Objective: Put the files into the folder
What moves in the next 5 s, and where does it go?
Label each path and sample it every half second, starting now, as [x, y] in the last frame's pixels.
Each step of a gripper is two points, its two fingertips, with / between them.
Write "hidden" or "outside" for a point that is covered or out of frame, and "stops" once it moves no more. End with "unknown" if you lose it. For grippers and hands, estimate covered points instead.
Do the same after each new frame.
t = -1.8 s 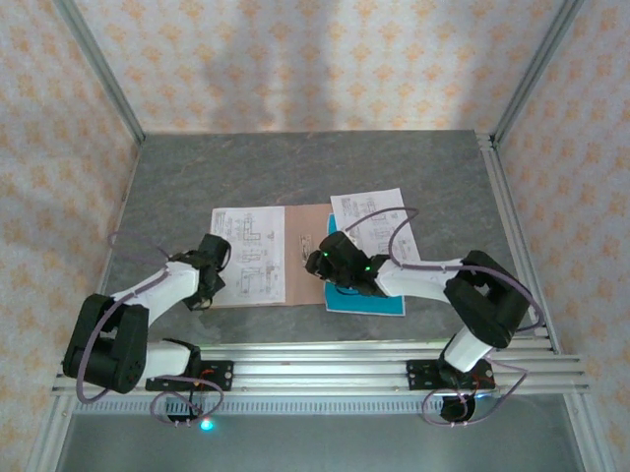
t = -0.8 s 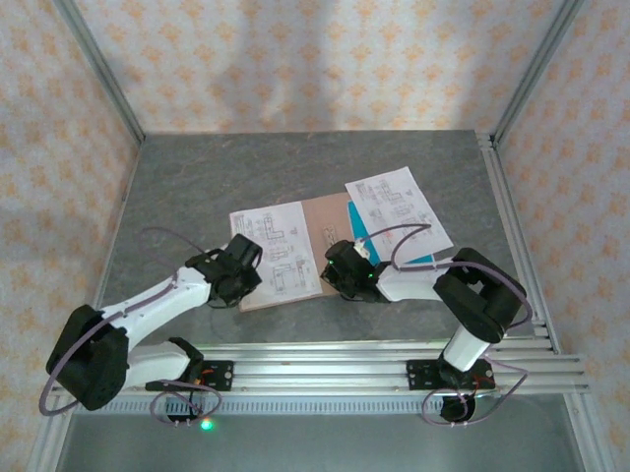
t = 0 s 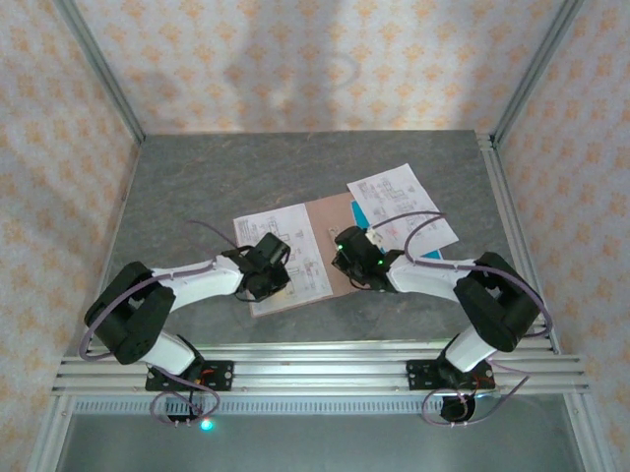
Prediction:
brown folder with metal clip: [328, 247] [328, 247] [328, 246] [327, 245] [327, 245] [323, 247] [317, 249] [313, 251] stops
blue file: [397, 239] [397, 239] [396, 239] [395, 237] [395, 238] [393, 242] [388, 249] [384, 255] [381, 257] stops
white drawing sheet with red mark: [402, 210] [403, 210] [402, 210] [401, 208] [401, 209] [399, 214] [395, 222] [392, 228] [389, 231] stops
white drawing sheet: [282, 258] [282, 258] [281, 258] [281, 258] [281, 256] [276, 255] [268, 253] [263, 252] stops
robot's left gripper: [279, 284]/[279, 284] [279, 283]/[279, 283] [279, 283]/[279, 283] [278, 283]/[278, 283] [275, 282]/[275, 282] [274, 282]/[274, 282] [269, 281]/[269, 281] [241, 278]/[241, 278] [300, 288]/[314, 284] [343, 298]/[357, 295] [336, 299]/[349, 298]
robot's right gripper: [342, 258]/[344, 260] [337, 247]/[337, 247] [342, 251]/[342, 251] [341, 250]/[341, 250] [343, 252]/[343, 252] [346, 250]/[346, 250] [345, 235]/[355, 243] [354, 250]/[361, 255] [372, 264]/[379, 268] [388, 267]/[396, 272] [389, 267]/[396, 272]

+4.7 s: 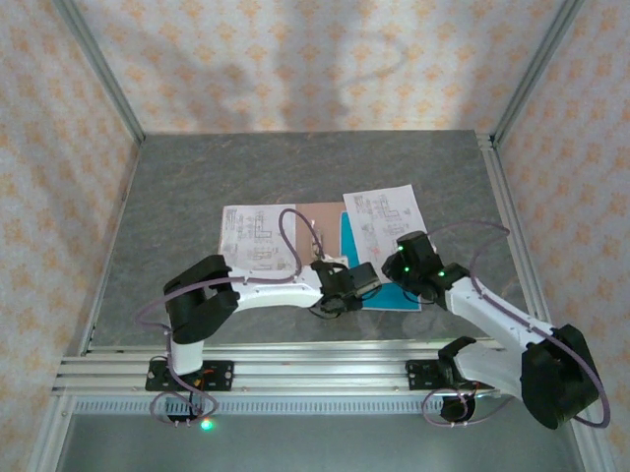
blue file: [379, 260] [380, 259] [376, 259] [359, 253] [357, 249] stops
white drawing sheet with red mark: [386, 233] [386, 233] [385, 234] [375, 227] [372, 223] [372, 222] [371, 221] [370, 219] [365, 228] [359, 239] [358, 241]
robot's left gripper: [337, 300]/[351, 298] [339, 301]/[348, 301] [342, 298]/[342, 298] [318, 293]/[318, 293] [325, 290]/[325, 290] stops
robot's right gripper: [389, 267]/[396, 272] [389, 268]/[396, 273] [388, 267]/[395, 272] [388, 267]/[395, 272] [388, 268]/[394, 272] [384, 267]/[391, 272] [375, 254]/[381, 258] [356, 235]/[362, 239] [351, 252]/[357, 255] [345, 263]/[351, 267] [344, 264]/[350, 268]

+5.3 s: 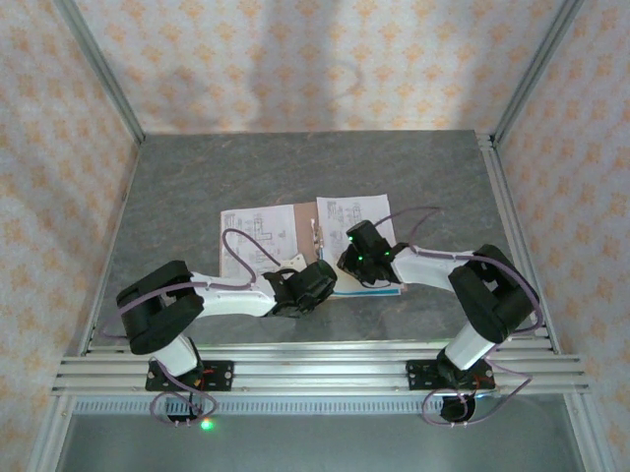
robot's left gripper: [324, 287]/[324, 287] [312, 288]/[316, 286] [302, 284]/[304, 282] [318, 283]/[318, 283] [323, 284]/[323, 284] [316, 286]/[316, 286] [318, 277]/[318, 277] [306, 279]/[306, 279] [303, 283]/[303, 283] stops
robot's right gripper: [343, 264]/[350, 268] [344, 265]/[350, 268] [344, 265]/[350, 269] [350, 253]/[358, 257] [352, 242]/[359, 246] [345, 242]/[352, 246] [367, 214]/[382, 225] [377, 189]/[396, 205] [376, 192]/[395, 208] [366, 189]/[385, 205] [373, 191]/[392, 208]

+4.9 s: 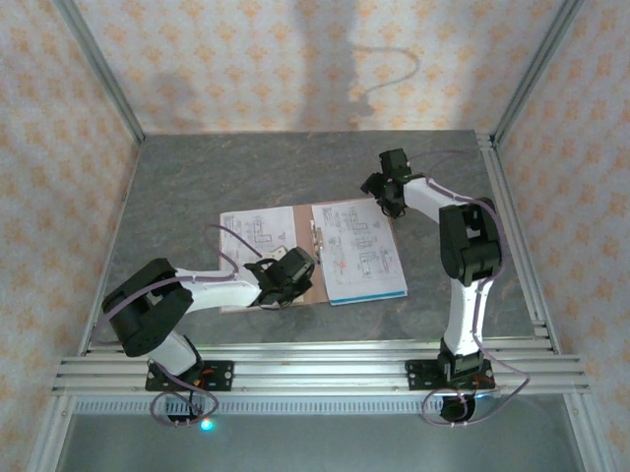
robot's left gripper: [302, 283]/[302, 283] [300, 284]/[300, 284] [298, 286]/[298, 286] [298, 286]/[298, 286] [298, 286]/[298, 286] [298, 286]/[298, 286] [298, 286]/[298, 286] [298, 286]/[298, 286] [295, 286]/[295, 286] [310, 288]/[310, 288] [321, 287]/[321, 287]
robot's right gripper: [369, 190]/[388, 206] [362, 244]/[380, 262] [361, 276]/[373, 299] [358, 280]/[370, 304] [359, 282]/[370, 305] [357, 280]/[369, 303] [355, 277]/[366, 300] [352, 266]/[361, 281] [355, 264]/[360, 269] [348, 269]/[352, 272] [348, 273]/[352, 275]

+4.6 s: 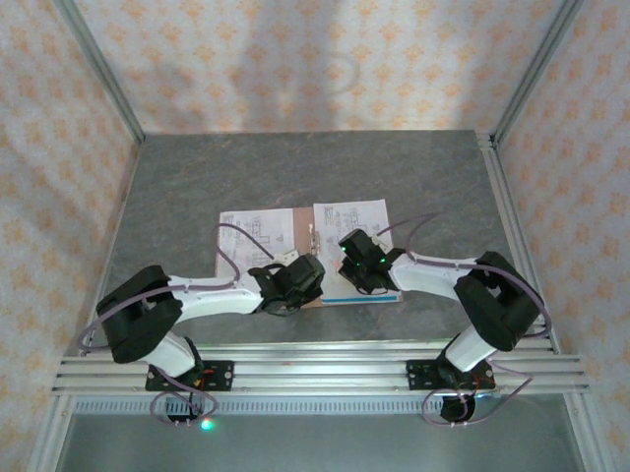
robot's left gripper: [314, 288]/[314, 288] [321, 287]/[321, 287] [314, 280]/[314, 280] [284, 277]/[284, 277] [256, 288]/[256, 288] stops
robot's right gripper: [347, 270]/[351, 273] [348, 273]/[352, 276] [347, 274]/[350, 276] [340, 265]/[347, 269] [323, 242]/[330, 245] [318, 214]/[318, 214] [314, 216]/[314, 216] [311, 219]/[311, 219] [312, 220]/[312, 220] [318, 216]/[318, 216] [316, 215]/[316, 215]

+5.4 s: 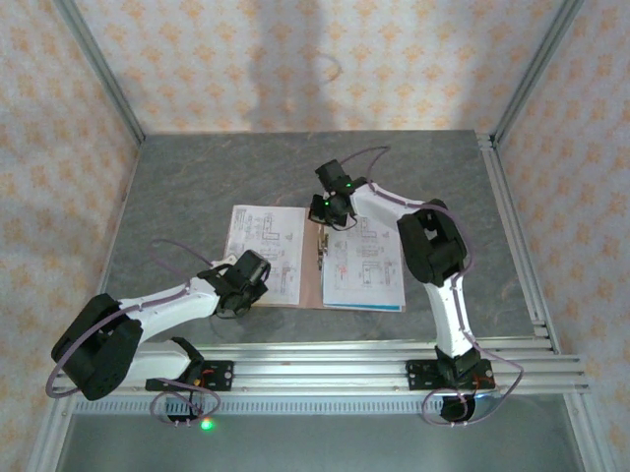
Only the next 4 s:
brown folder with metal clip: [314, 258] [315, 259] [315, 260] [325, 259] [346, 253] [360, 247] stops
blue file: [361, 258] [362, 261] [362, 262] [372, 262] [394, 248] [406, 237] stops
white drawing sheet with red mark: [363, 255] [364, 257] [364, 259] [375, 259] [394, 246] [406, 235] stops
white drawing sheet: [264, 254] [266, 255] [267, 255] [276, 255] [296, 259] [311, 263] stops
robot's left gripper: [253, 291]/[253, 291] [253, 291]/[253, 291] [253, 291]/[253, 291] [257, 289]/[257, 289] [299, 297]/[299, 297] [317, 299]/[317, 299] stops
robot's right gripper: [316, 220]/[316, 220] [315, 223]/[315, 223] [315, 235]/[315, 235] [332, 254]/[342, 260] [359, 253]/[365, 265] [374, 239]/[376, 250] [371, 239]/[372, 247] [369, 240]/[370, 243] [369, 242]/[369, 242]

